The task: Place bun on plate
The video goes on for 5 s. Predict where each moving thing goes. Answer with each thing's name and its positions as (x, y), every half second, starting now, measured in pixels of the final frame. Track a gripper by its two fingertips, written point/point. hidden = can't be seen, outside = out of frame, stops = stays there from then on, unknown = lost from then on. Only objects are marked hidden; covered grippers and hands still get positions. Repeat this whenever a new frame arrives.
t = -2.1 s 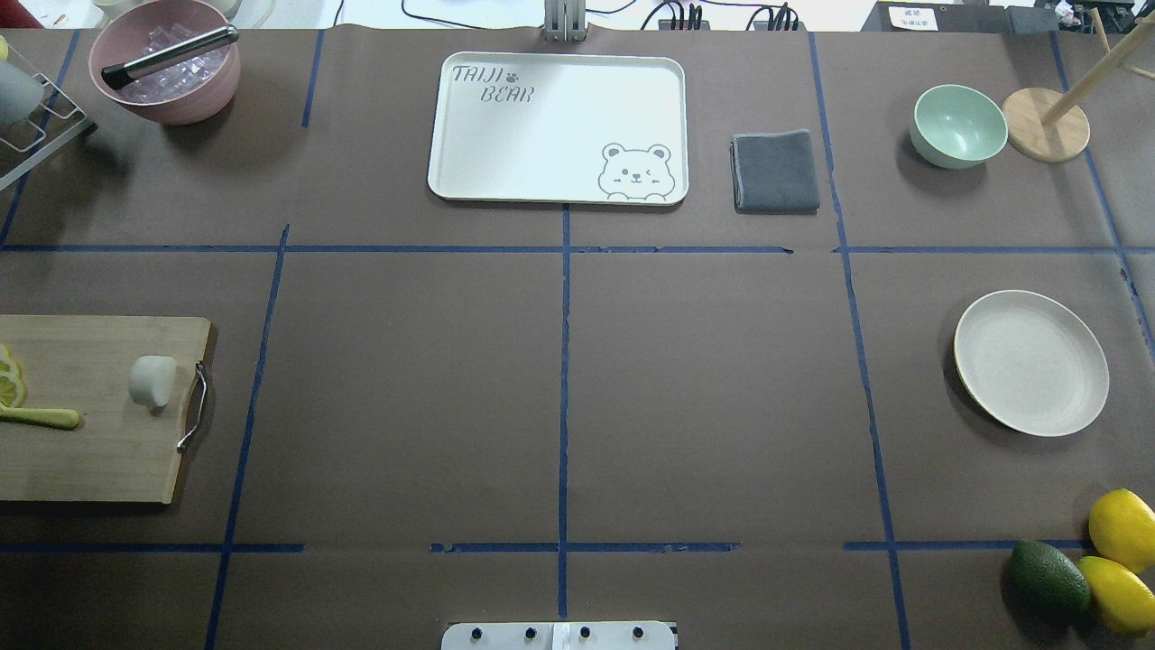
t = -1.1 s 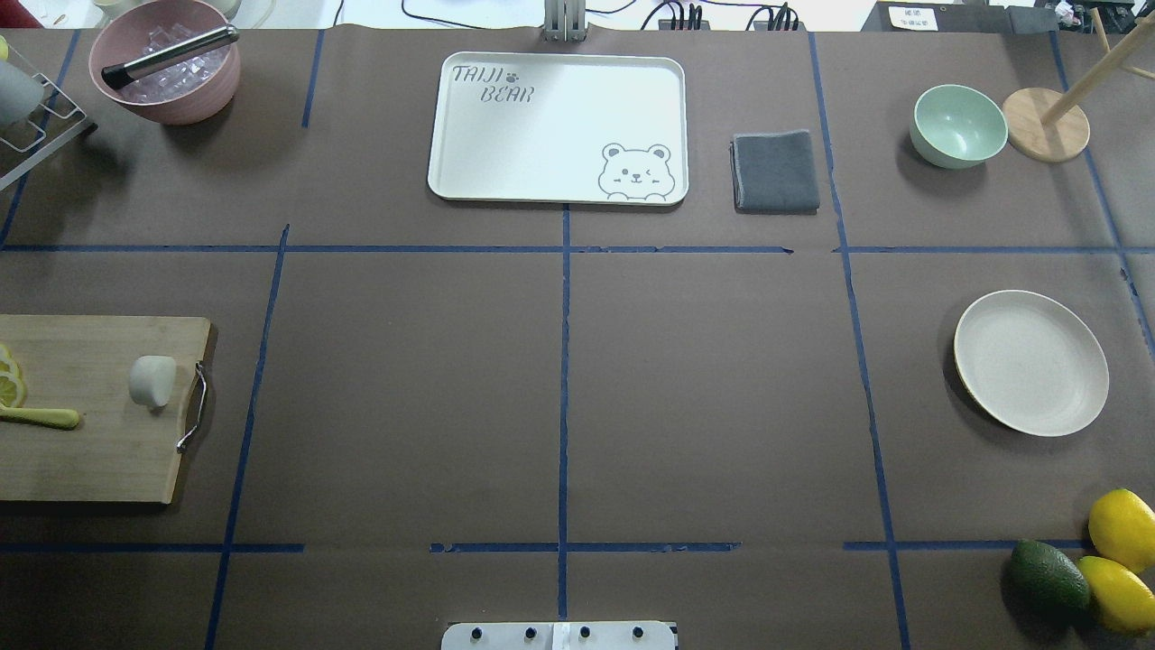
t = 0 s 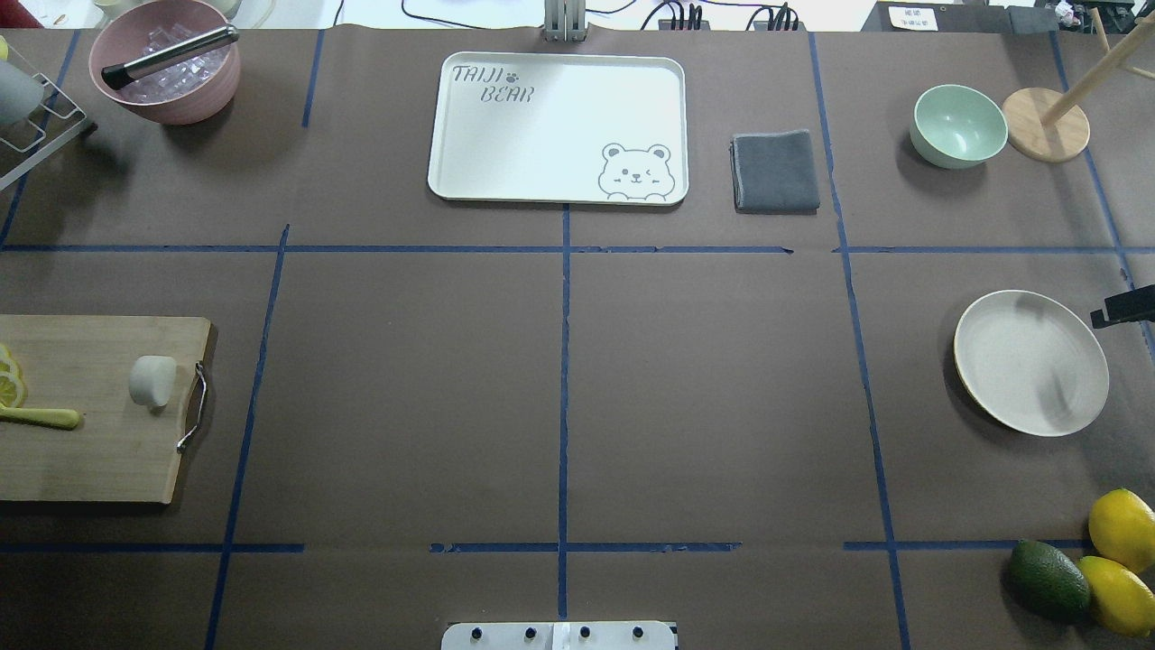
round white plate: (1030, 363) (1030, 363) (1030, 363) (1032, 363) (1039, 361) (1011, 328) (883, 229) (645, 265) (562, 334) (564, 349) (572, 356)
robot's right gripper: (1099, 319)/outside (1079, 353)/(1140, 353) (1080, 358)/(1136, 359) (1081, 365)/(1119, 365) (1093, 367)/(1099, 366) (1114, 326)/(1116, 326) (968, 233)/(971, 234) (720, 278)/(723, 279) (628, 348)/(631, 348) (636, 361)/(639, 361) (634, 362)/(654, 367)

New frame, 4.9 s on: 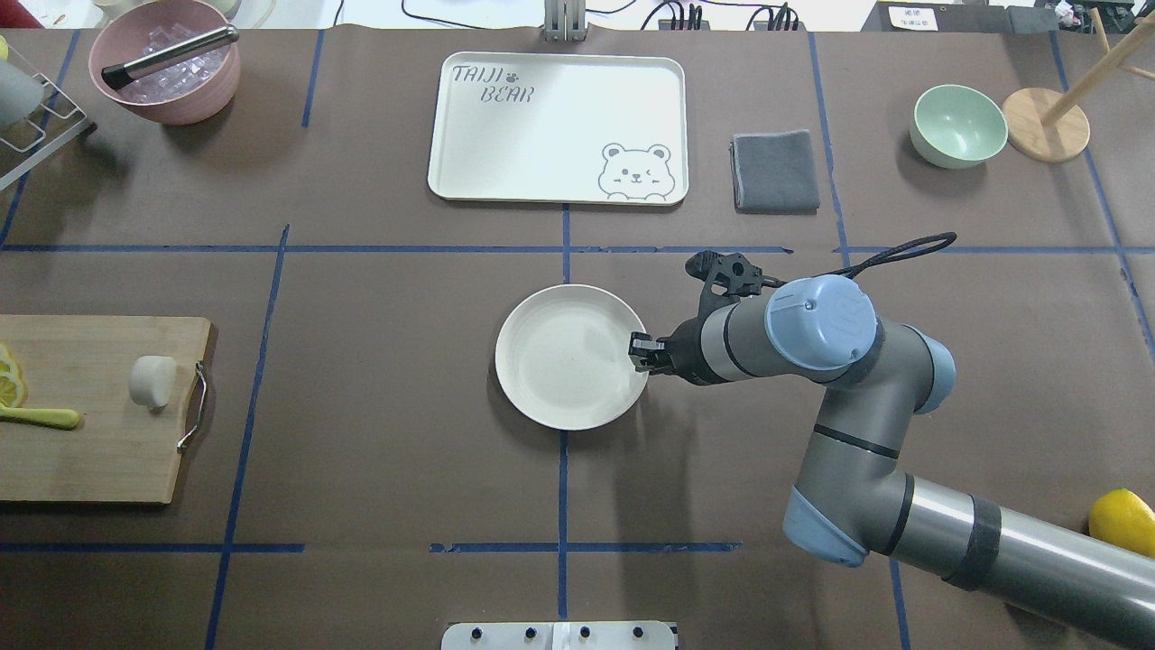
small white bun: (153, 379) (153, 379) (153, 379) (153, 379) (153, 379) (153, 379) (153, 379) (153, 379) (153, 379) (159, 373) (196, 351)
robot's left gripper: outside outside outside outside/(47, 299) (67, 353)/(142, 347) (106, 382)/(177, 377) (113, 384)/(181, 379) (123, 384)/(179, 381) (142, 383)/(168, 381) (151, 382)/(167, 381) (182, 341)/(201, 340)
robot's right gripper: (639, 363)/(650, 366) (619, 351)/(668, 364) (662, 300)/(729, 315) (782, 232)/(854, 231) (926, 211)/(997, 199) (1021, 214)/(1090, 199) (1045, 218)/(1113, 206) (1046, 219)/(1114, 207) (1046, 219)/(1114, 207) (1050, 216)/(1118, 205) (1075, 213)/(1144, 203)

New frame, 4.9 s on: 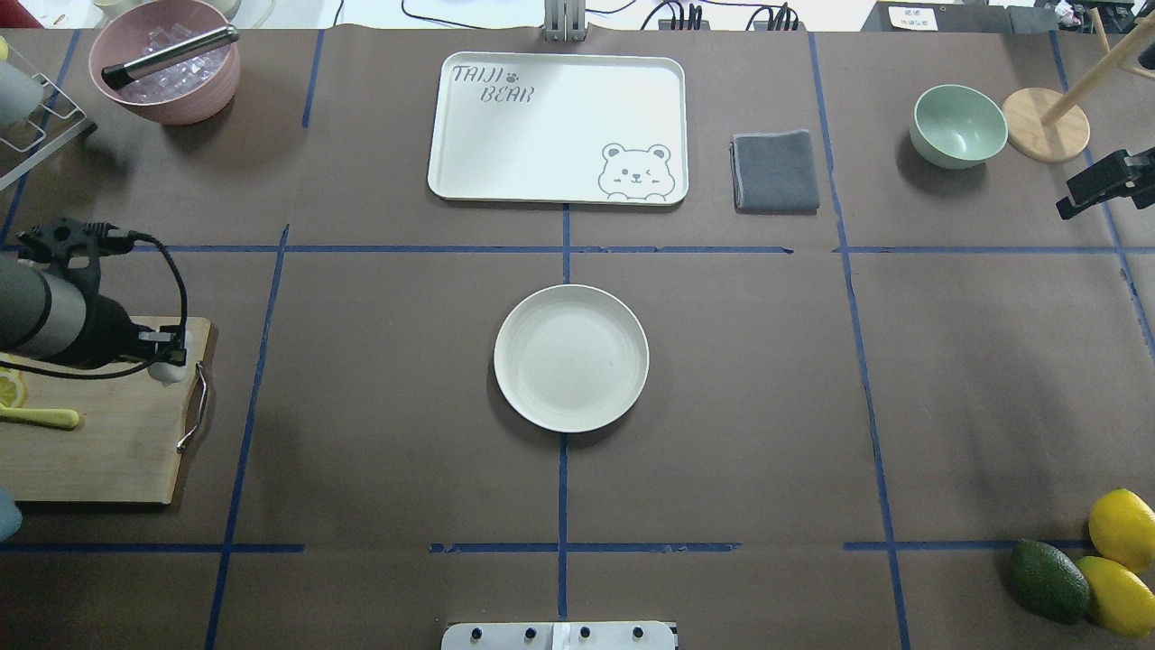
small white bun: (168, 358) (297, 328) (426, 327) (546, 348) (579, 356) stops
robot's left gripper: (165, 358)/(183, 357) (274, 306)/(295, 305) (424, 323)/(443, 320) (531, 348)/(549, 344) (569, 356)/(586, 353) (567, 357)/(587, 353) (540, 357)/(603, 347) (522, 328)/(592, 322) (357, 281)/(434, 289) (104, 222)/(187, 247) outside
robot's right gripper: (1065, 212)/(1134, 202) outside outside outside outside outside outside outside outside outside outside

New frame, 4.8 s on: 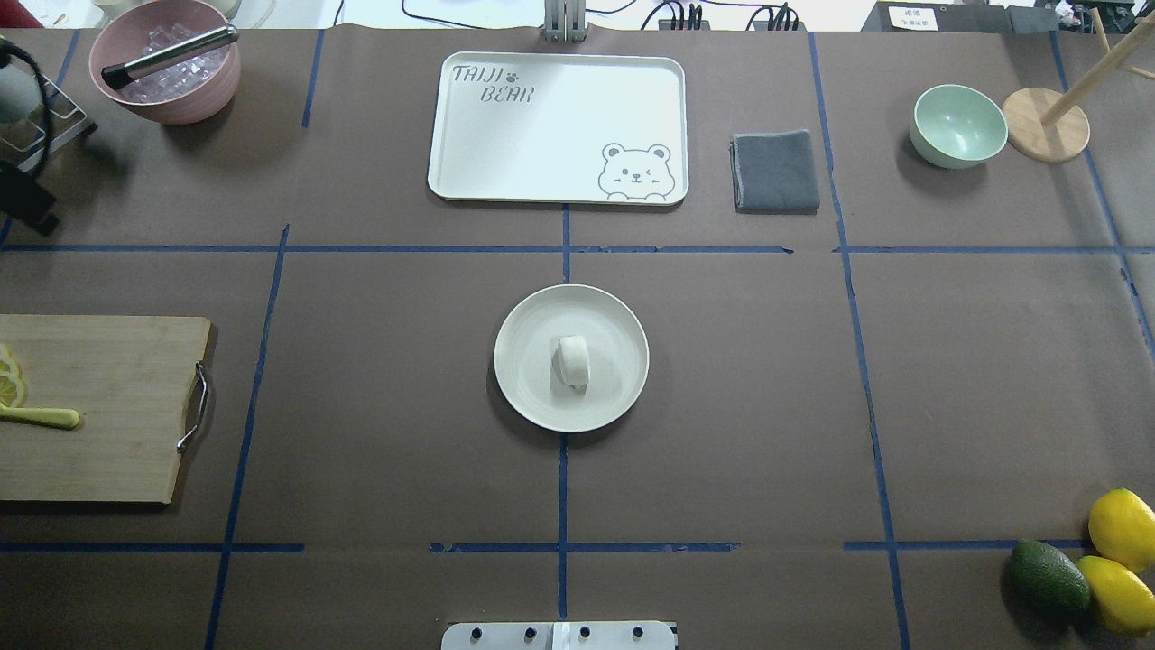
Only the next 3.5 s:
robot's left gripper: outside/(49, 227) outside outside outside outside stops

